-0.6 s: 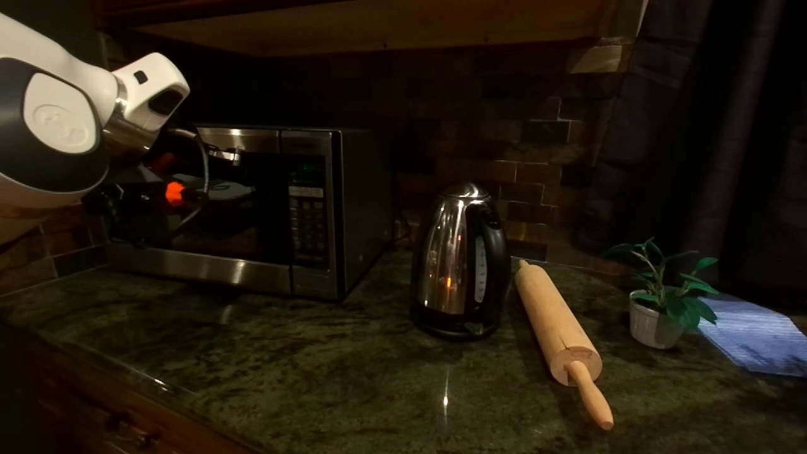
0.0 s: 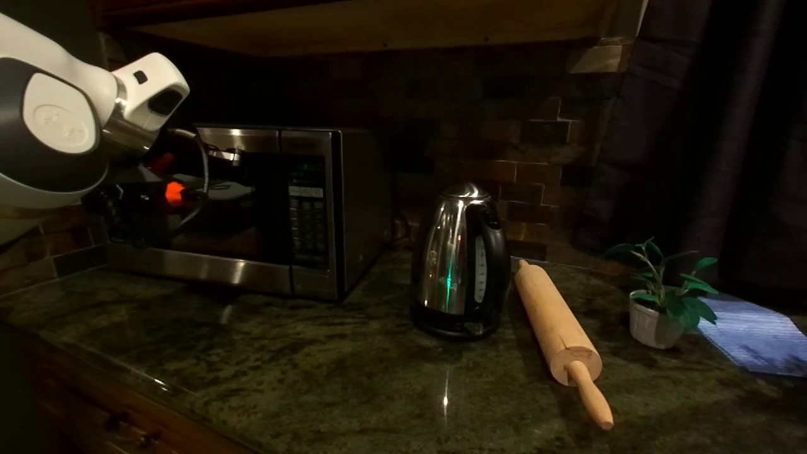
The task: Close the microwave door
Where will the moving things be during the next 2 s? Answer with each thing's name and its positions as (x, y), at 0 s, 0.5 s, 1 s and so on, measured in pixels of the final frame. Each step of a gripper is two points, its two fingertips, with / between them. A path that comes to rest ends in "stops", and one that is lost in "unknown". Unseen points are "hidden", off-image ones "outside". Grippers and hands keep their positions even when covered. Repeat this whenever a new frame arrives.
black robot gripper: (161, 240)/(141, 240) (163, 236)/(145, 237) (171, 228)/(155, 229) (181, 217)/(168, 220) (192, 207)/(181, 211)

